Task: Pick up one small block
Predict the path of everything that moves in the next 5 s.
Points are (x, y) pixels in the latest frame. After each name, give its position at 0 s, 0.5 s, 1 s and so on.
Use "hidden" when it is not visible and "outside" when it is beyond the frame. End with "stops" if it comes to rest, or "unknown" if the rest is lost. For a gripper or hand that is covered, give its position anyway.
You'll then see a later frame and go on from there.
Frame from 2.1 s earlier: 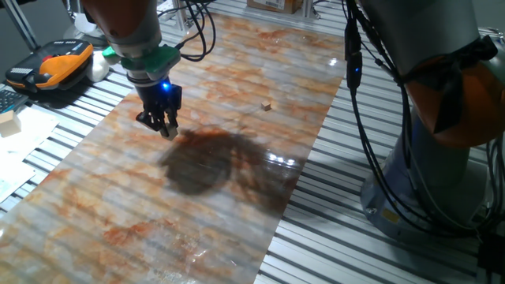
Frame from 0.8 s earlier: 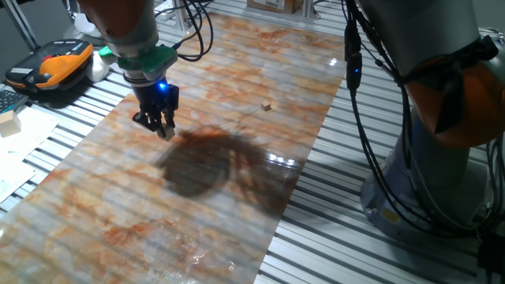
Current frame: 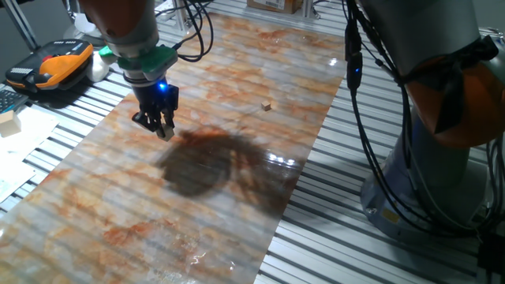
small wooden block: (165, 133) (165, 133) (165, 133) (163, 133) (162, 133) (162, 133) (162, 133) (162, 133) (162, 133) (170, 143) (173, 133)

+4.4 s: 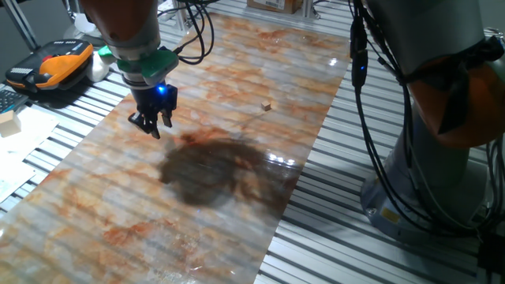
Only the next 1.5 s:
small wooden block: (170, 144) (172, 135) stops

